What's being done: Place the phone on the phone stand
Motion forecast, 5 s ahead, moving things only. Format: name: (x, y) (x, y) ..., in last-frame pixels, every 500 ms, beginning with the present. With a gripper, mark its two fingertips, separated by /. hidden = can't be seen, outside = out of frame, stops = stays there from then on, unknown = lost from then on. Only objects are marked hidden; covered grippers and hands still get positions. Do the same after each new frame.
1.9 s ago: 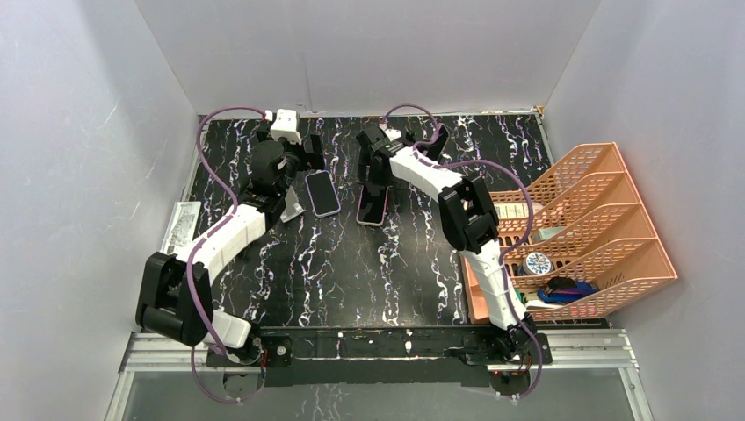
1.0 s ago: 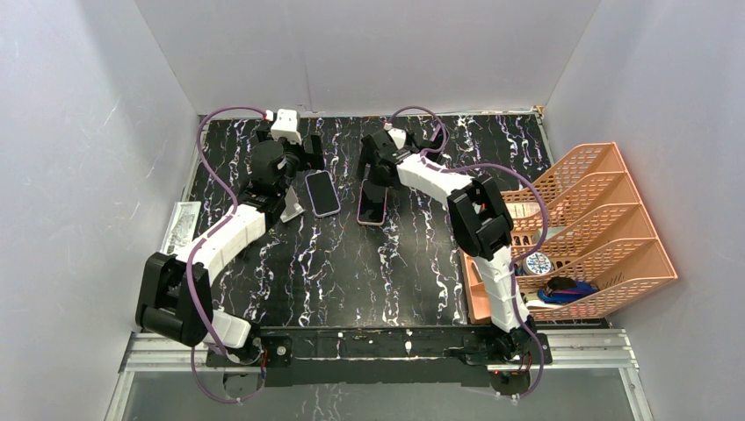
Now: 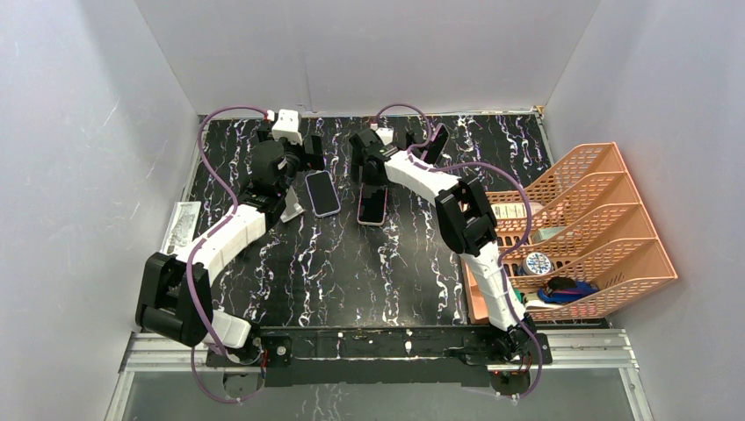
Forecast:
phone with pale pink case: (372, 204) (372, 204) (372, 204) (378, 211) (385, 219) (384, 216) (385, 217) (388, 221) (389, 222) (383, 226) (379, 233)
robot's left gripper: (287, 138)/(322, 143) (287, 138)/(322, 144) (287, 138)/(322, 144) (303, 142)/(336, 145) (346, 221)/(373, 231) (348, 226)/(375, 237) (364, 223)/(386, 235) (379, 229)/(388, 235) (383, 235)/(385, 236) (376, 238)/(378, 239) (367, 240)/(368, 241)
robot's right gripper: (361, 183)/(388, 185) (363, 188)/(390, 190) (362, 188)/(389, 189) (366, 190)/(389, 190) (376, 192)/(400, 192) (376, 190)/(400, 191) (373, 192)/(397, 192) (376, 197)/(401, 196) (377, 201)/(402, 198) (368, 199)/(395, 194) (368, 199)/(392, 194)

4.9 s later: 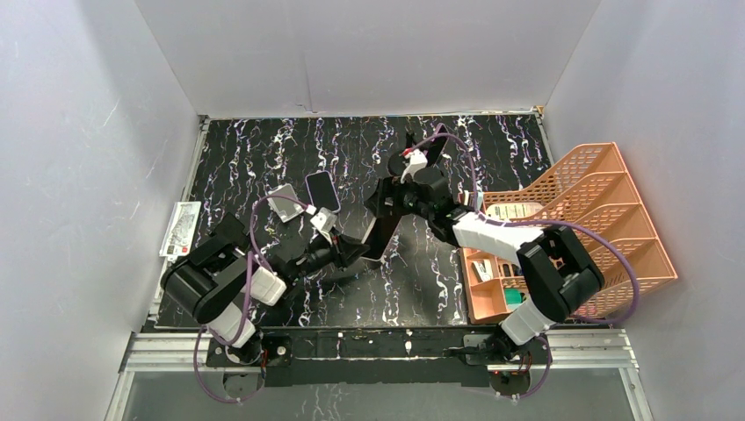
phone with pale pink case: (381, 235) (367, 221) (361, 231) (356, 243) (353, 251) (351, 256) stops
robot's left gripper: (367, 242)/(369, 244) (354, 231)/(357, 232) (358, 238)/(361, 240) (346, 240)/(348, 243) (341, 251)/(342, 254) (339, 255)/(340, 258) (339, 255)/(341, 258) (340, 256)/(342, 259) (336, 256)/(338, 259) (335, 254)/(340, 261) (338, 260)/(340, 263)
robot's right gripper: (367, 201)/(391, 196) (382, 197)/(397, 189) (385, 225)/(393, 205) (382, 216)/(383, 201) (370, 229)/(368, 216) (365, 236)/(363, 224) (370, 244)/(368, 232) (367, 248)/(365, 237) stops

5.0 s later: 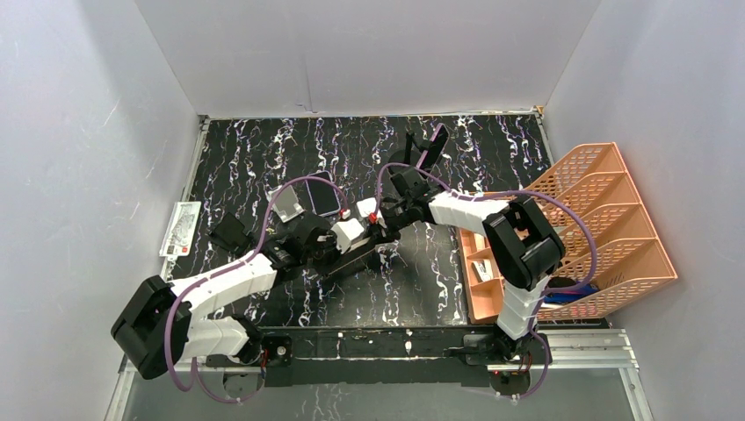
phone with pale pink case: (349, 258) (338, 241) (315, 208) (296, 189) (287, 193) (289, 204) (286, 209) (286, 208) (284, 201) stops
robot's left gripper: (338, 260)/(340, 263) (336, 251)/(338, 254) (305, 209)/(308, 211) (292, 194)/(294, 196) (276, 205)/(278, 207) (274, 211)/(276, 213) (276, 219)/(278, 220) (275, 215)/(277, 216) (272, 207)/(274, 209) stops
robot's right gripper: (364, 244)/(363, 241) (372, 216)/(375, 204) (376, 185)/(386, 168) (363, 200)/(372, 182) (354, 212)/(362, 192) (351, 216)/(359, 197) (349, 219)/(356, 199) (349, 220)/(356, 201) (349, 224)/(356, 204) stops

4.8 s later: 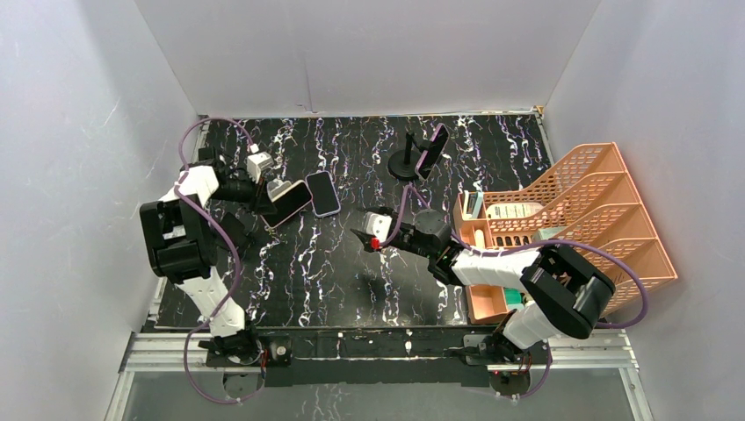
robot's left gripper: (275, 209)/(276, 210) (271, 201)/(272, 203) (266, 190)/(268, 192) (268, 200)/(270, 201) (269, 201)/(271, 203) (269, 202)/(272, 203) (261, 192)/(272, 199) (234, 169)/(255, 176) (219, 205)/(232, 203) (219, 222)/(233, 219) (216, 221)/(228, 220)

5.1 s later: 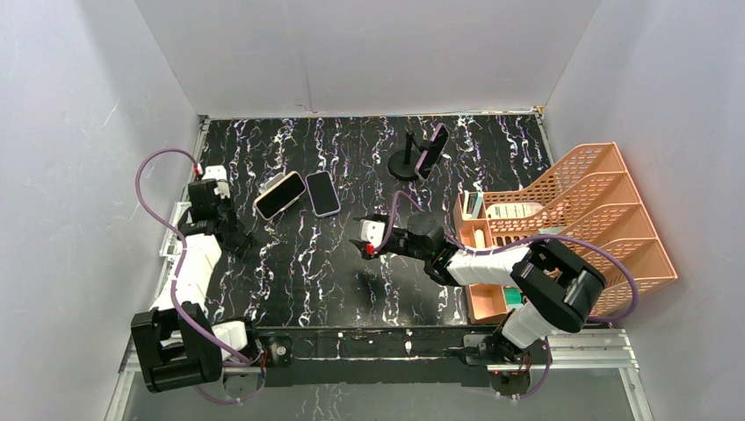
black folding phone stand: (231, 234) (234, 236) (236, 240) (244, 245) (266, 245) (309, 243) (358, 233) (377, 239) stops
robot's left gripper: (218, 222)/(229, 220) (223, 219)/(229, 218) (234, 219)/(236, 219) (241, 225)/(242, 224) (260, 221)/(262, 221) (305, 226)/(306, 226) (370, 212)/(371, 213) (382, 228)/(382, 229) (382, 226)/(382, 251) (353, 174)/(368, 199) (323, 205)/(356, 199)
robot's right gripper: (348, 238)/(353, 219) (349, 240)/(353, 221) (349, 241)/(353, 221) (348, 240)/(352, 220) (347, 232)/(353, 212) (359, 189)/(385, 160) (401, 156)/(439, 135) (405, 157)/(444, 137) (395, 161)/(432, 140) (383, 168)/(418, 146) (379, 171)/(413, 149)

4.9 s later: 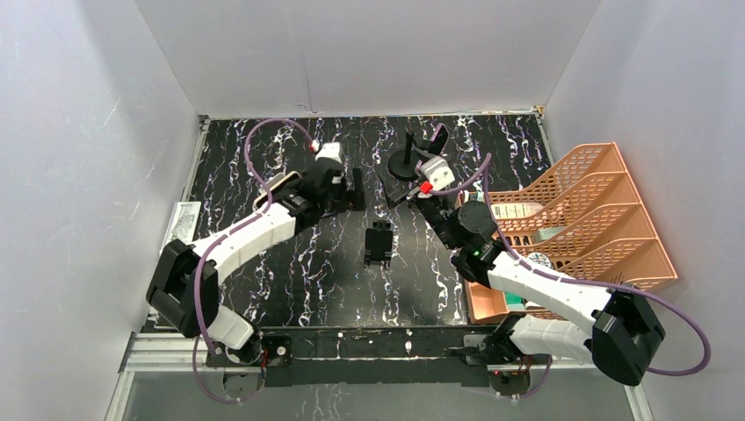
phone with lavender case: (322, 193) (322, 193) (322, 193) (322, 193) (322, 193) (325, 204) (328, 216) (332, 205) (333, 198) (335, 195) (339, 195)
robot's left gripper: (329, 199)/(362, 196) (312, 203)/(342, 189) (305, 202)/(335, 190) (307, 209)/(337, 201) (313, 206)/(335, 201) (329, 219)/(352, 222) (311, 236)/(334, 243) (311, 213)/(335, 219) (311, 211)/(335, 216) (317, 204)/(341, 210) (318, 204)/(341, 210)
robot's right gripper: (380, 170)/(413, 149) (379, 171)/(412, 150) (377, 173)/(409, 152) (377, 174)/(408, 152) (377, 174)/(409, 152) (377, 174)/(409, 152) (380, 149)/(402, 134) (358, 156)/(372, 146) (350, 170)/(362, 168) (342, 179)/(353, 179) (340, 180)/(348, 179)

